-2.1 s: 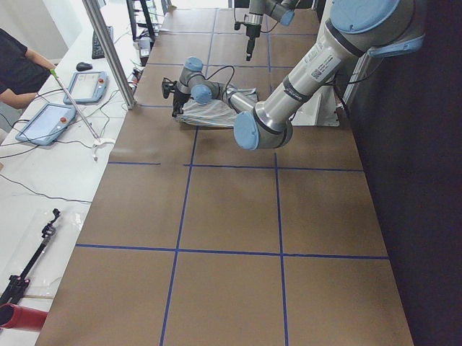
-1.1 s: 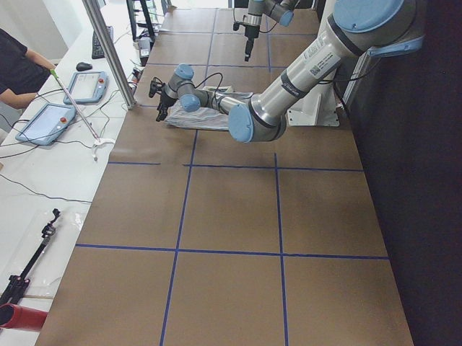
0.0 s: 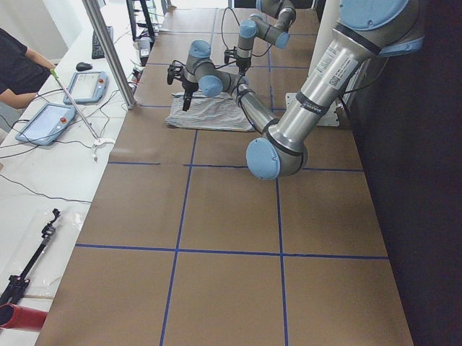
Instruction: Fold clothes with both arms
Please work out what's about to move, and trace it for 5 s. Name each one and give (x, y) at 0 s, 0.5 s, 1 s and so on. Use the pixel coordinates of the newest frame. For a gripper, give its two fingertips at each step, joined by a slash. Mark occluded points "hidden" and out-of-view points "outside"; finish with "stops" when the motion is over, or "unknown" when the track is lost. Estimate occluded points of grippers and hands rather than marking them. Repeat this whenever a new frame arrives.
robot's right gripper: (241, 95)/(241, 84) (243, 102)/(241, 91) (245, 102)/(243, 90) (248, 100)/(245, 88) (249, 101)/(246, 89) (248, 98)/(245, 86) stops

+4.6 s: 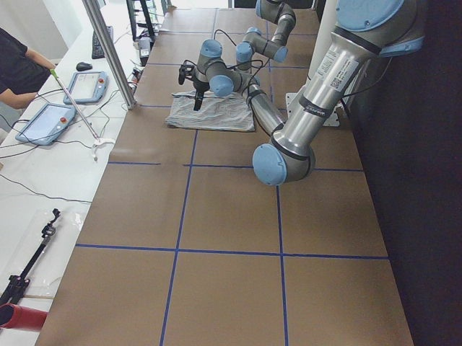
robot's right gripper: (248, 97)/(245, 85) (249, 97)/(245, 85) (248, 94)/(244, 82) (246, 82)/(243, 70) (239, 88)/(235, 77) (243, 96)/(239, 84) (244, 95)/(240, 83) (241, 92)/(238, 80) (238, 79)/(234, 68) (226, 84)/(222, 72) (216, 95)/(213, 83)

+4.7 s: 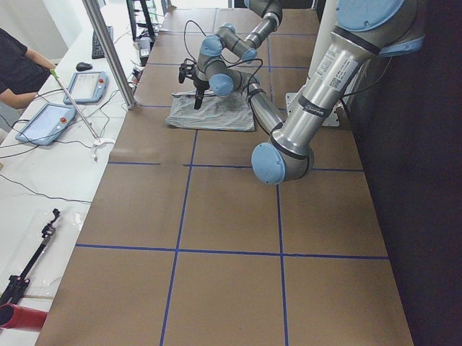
robot's left gripper: (197, 109)/(199, 94) (197, 109)/(199, 95) (197, 109)/(199, 94) (197, 109)/(199, 94) (197, 109)/(199, 95) (197, 109)/(199, 94) (198, 110)/(201, 96) (226, 119)/(221, 105) (250, 124)/(240, 113) (255, 129)/(245, 120) (255, 131)/(245, 121)
robot's right gripper: (219, 91)/(215, 79) (217, 96)/(213, 84) (219, 95)/(215, 83) (220, 95)/(217, 83) (219, 88)/(216, 76) (223, 74)/(219, 62) (216, 75)/(213, 64) (224, 67)/(223, 58) (225, 67)/(225, 59) stops

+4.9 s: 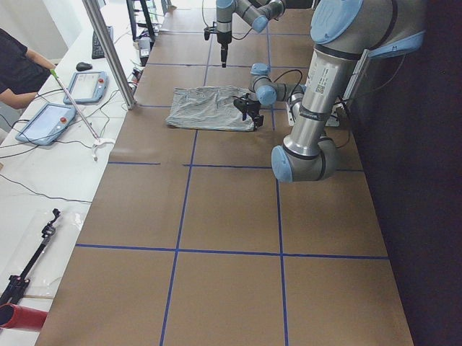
robot's left gripper: (255, 130)/(245, 121) (254, 132)/(244, 123) (252, 131)/(245, 125) (250, 130)/(246, 127) (250, 131)/(247, 127) (250, 130)/(247, 127) (250, 129)/(250, 129) (251, 124)/(251, 124) (250, 122)/(250, 122) stops
robot's right gripper: (225, 68)/(226, 60) (225, 68)/(226, 60) (225, 67)/(226, 60) (226, 67)/(226, 59) (226, 67)/(226, 59) (226, 67)/(226, 59) (225, 67)/(226, 59) (226, 68)/(227, 60) (231, 74)/(236, 67) (238, 88)/(248, 81) (233, 101)/(245, 96)

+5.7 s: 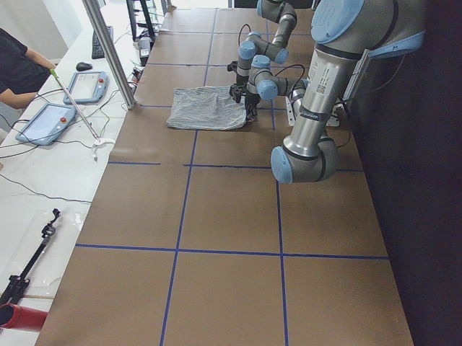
striped shirt: (211, 109) (211, 109) (211, 109) (211, 109) (211, 109) (211, 109) (211, 109) (212, 108) (218, 109) (224, 110) (218, 110)
robot's left gripper: (248, 120)/(248, 120) (248, 120)/(248, 120) (247, 120)/(247, 120) (247, 120)/(247, 120) (247, 120)/(247, 120) (247, 120)/(247, 120) (247, 120)/(247, 120) (248, 118)/(248, 118) (263, 115)/(263, 115) (263, 112)/(263, 111) (245, 111)/(245, 111)
robot's right gripper: (235, 101)/(247, 95) (243, 102)/(255, 95) (245, 102)/(256, 96) (245, 102)/(255, 96) (244, 101)/(251, 97) (244, 101)/(250, 98) (247, 100)/(248, 100) (248, 99)/(249, 98) (258, 95)/(259, 94) (253, 91)/(254, 90) (238, 91)/(239, 91)

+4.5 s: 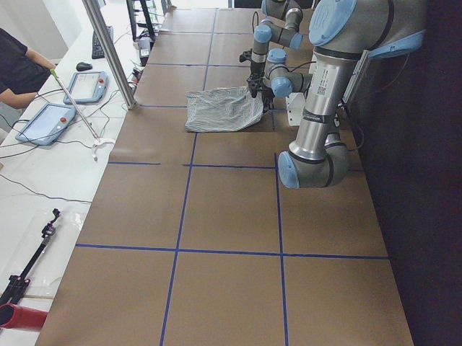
striped shirt: (224, 110) (219, 110) (213, 111) (208, 111) stops
robot's left gripper: (265, 112)/(264, 112) (245, 110)/(245, 110) (229, 111)/(229, 111) (191, 124)/(190, 120) (185, 131)/(182, 117) (181, 134)/(181, 118) (166, 166)/(173, 149) (159, 213)/(175, 195) (167, 229)/(183, 208) (182, 248)/(195, 224) (203, 263)/(212, 237)
robot's right gripper: (255, 91)/(255, 91) (239, 90)/(240, 90) (220, 92)/(221, 91) (191, 92)/(193, 91) (175, 84)/(185, 80) (173, 65)/(180, 59) (190, 28)/(192, 21) (217, 11)/(215, 6) (228, 8)/(227, 2) stops

